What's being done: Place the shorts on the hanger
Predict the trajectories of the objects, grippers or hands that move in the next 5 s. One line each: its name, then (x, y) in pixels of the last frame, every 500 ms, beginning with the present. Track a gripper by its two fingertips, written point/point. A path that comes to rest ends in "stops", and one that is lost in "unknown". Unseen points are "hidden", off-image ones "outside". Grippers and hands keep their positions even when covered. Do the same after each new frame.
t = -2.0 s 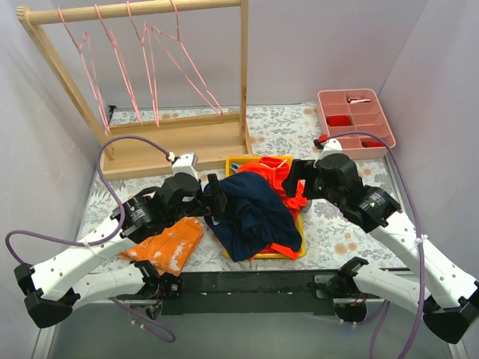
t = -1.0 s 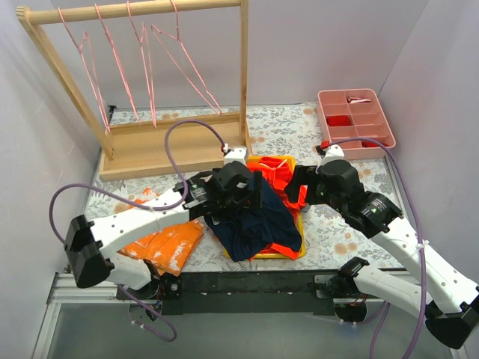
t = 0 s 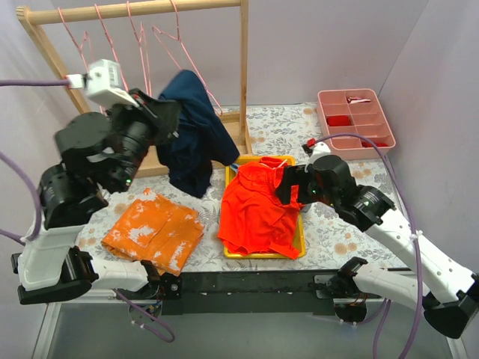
navy blue shorts: (194, 134) (160, 139) (168, 142) (183, 146) (189, 151) (190, 146) (191, 150) (191, 155) (212, 174) (242, 213) (241, 213)
yellow tray: (264, 207) (264, 207) (264, 207) (285, 207) (302, 203) (302, 204) (319, 206) (336, 209) (352, 214) stops
bright red-orange shorts: (263, 209) (263, 209) (263, 209) (291, 205) (308, 201) (307, 203) (325, 206) (343, 209) (358, 212) stops
robot's left gripper: (178, 102)/(181, 101) (154, 94)/(157, 93) (157, 99)/(160, 98) (167, 108)/(170, 108) (178, 109)/(181, 108) (174, 102)/(176, 101) (174, 104)/(177, 104) (179, 112)/(182, 111) (214, 141)/(217, 141) (209, 211)/(233, 210) (193, 204)/(200, 201)
robot's right gripper: (275, 191)/(299, 187) (216, 211)/(238, 200) (195, 229)/(214, 217) (234, 240)/(255, 231) (261, 232)/(285, 228) (219, 181)/(242, 174) (218, 189)/(238, 180) (247, 210)/(269, 205) (267, 216)/(290, 215) (260, 196)/(283, 193) (230, 218)/(248, 207)

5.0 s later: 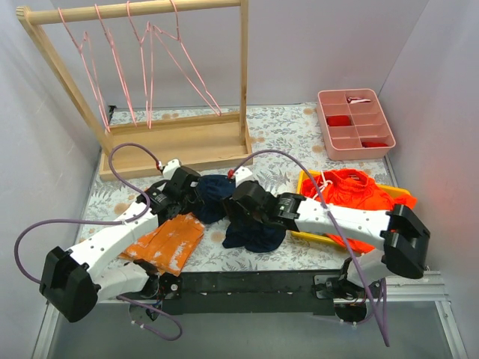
navy blue shorts: (241, 213) (241, 213) (245, 209) (244, 210) (243, 207) (237, 197) (227, 158) (237, 187) (239, 198) stops
robot's left gripper: (193, 204)/(200, 201) (190, 211)/(199, 205) (199, 207)/(202, 205) (197, 201)/(199, 200) (195, 197)/(196, 196) (182, 181)/(184, 181) (162, 115)/(164, 114) (193, 181)/(195, 181) (195, 163)/(209, 163) (185, 65)/(206, 57) (183, 68)/(201, 62)
robot's right gripper: (229, 218)/(248, 207) (222, 203)/(232, 197) (254, 188)/(259, 186) (226, 190)/(236, 185) (231, 185)/(241, 181) (254, 157)/(254, 157) (277, 103)/(277, 103) (284, 184)/(284, 184) (276, 193)/(276, 193) stops

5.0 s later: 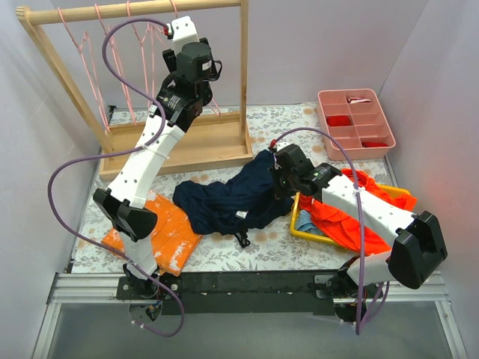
pink wire hanger: (185, 64) (186, 64) (182, 64) (177, 60) (180, 74) (181, 108) (197, 171) (205, 206) (217, 200) (230, 199) (236, 197)
robot's left gripper: (183, 68)/(202, 61) (187, 72)/(196, 69) (183, 75)/(188, 74) (180, 66)/(183, 66) (181, 86)/(183, 86) (176, 116)/(179, 117) (191, 185)/(193, 185) (199, 216)/(200, 217) (209, 205)/(211, 206) (227, 207)/(229, 208) (235, 206)/(236, 206)
robot's right gripper: (273, 192)/(273, 192) (274, 194)/(274, 194) (274, 194)/(274, 194) (273, 194)/(273, 194) (273, 194)/(273, 194) (273, 193)/(273, 193) (276, 190)/(276, 190) (273, 177)/(273, 177) (272, 178)/(272, 178) (260, 180)/(260, 180) (256, 186)/(263, 183)

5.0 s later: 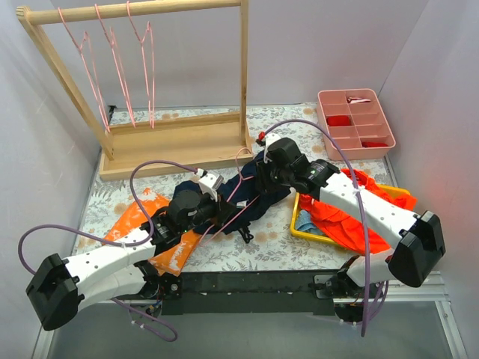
navy blue shorts: (233, 198) (234, 198) (234, 198) (233, 199) (233, 199) (233, 198) (231, 200) (228, 199) (228, 194) (226, 190) (232, 177)
pink wire hanger: (236, 197) (240, 197) (243, 197) (248, 200) (251, 200) (252, 197) (248, 193) (240, 184) (237, 178) (236, 170) (241, 151)
robot's left gripper: (235, 206)/(236, 206) (238, 208)/(239, 209) (244, 207)/(246, 208) (237, 203)/(251, 209) (210, 197)/(226, 196) (200, 208)/(215, 207) (205, 213)/(207, 213) (203, 214)/(204, 214) (199, 206)/(201, 206) (202, 195)/(204, 195) (228, 168)/(230, 167)
robot's right gripper: (256, 186)/(263, 183) (248, 176)/(262, 170) (244, 176)/(254, 171) (251, 176)/(251, 176) (255, 176)/(255, 176) (258, 173)/(258, 173) (257, 166)/(257, 166) (254, 154)/(254, 154) (253, 147)/(253, 147) (254, 138)/(254, 138) (254, 124)/(254, 124)

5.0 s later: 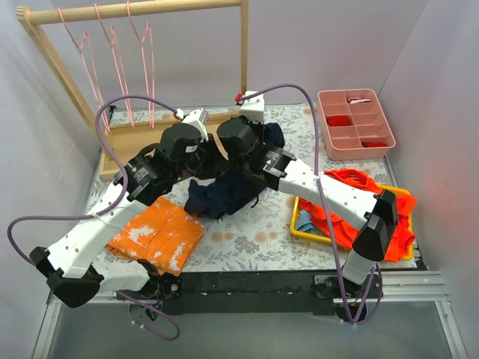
navy blue shorts: (233, 176) (239, 170) (239, 177) (237, 182) (236, 182) (231, 182) (215, 158) (200, 147) (210, 135) (217, 103) (219, 103)
pink wire hanger: (241, 150) (246, 135) (242, 139) (239, 143) (237, 145) (231, 141) (193, 116) (186, 92) (199, 69) (210, 44) (216, 43)
robot's left gripper: (229, 165)/(231, 165) (223, 135)/(242, 134) (218, 172)/(232, 178) (219, 179)/(231, 182) (220, 184)/(223, 185) (211, 187)/(214, 188) (185, 173)/(189, 173) (179, 151)/(182, 151) (193, 122)/(196, 122) (202, 89)/(206, 89) (208, 92)/(211, 92)
robot's right gripper: (254, 122)/(254, 122) (258, 89)/(258, 89) (249, 107)/(249, 107) (242, 111)/(242, 111) (239, 118)/(239, 118) (225, 127)/(253, 117) (261, 132)/(291, 127) (266, 153)/(292, 149) (265, 159)/(290, 155) stops

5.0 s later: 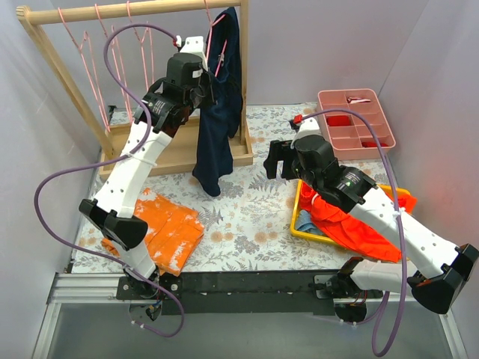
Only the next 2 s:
pink wire hanger: (216, 43) (216, 52) stops
robot's left gripper: (208, 93)/(211, 92) (204, 96)/(220, 95) (188, 100)/(219, 101) (221, 184)/(247, 191) (221, 204)/(245, 205)
robot's right gripper: (265, 162)/(290, 158) (265, 163)/(289, 159) (265, 165)/(291, 162) (273, 181)/(299, 178) (277, 197)/(302, 195)

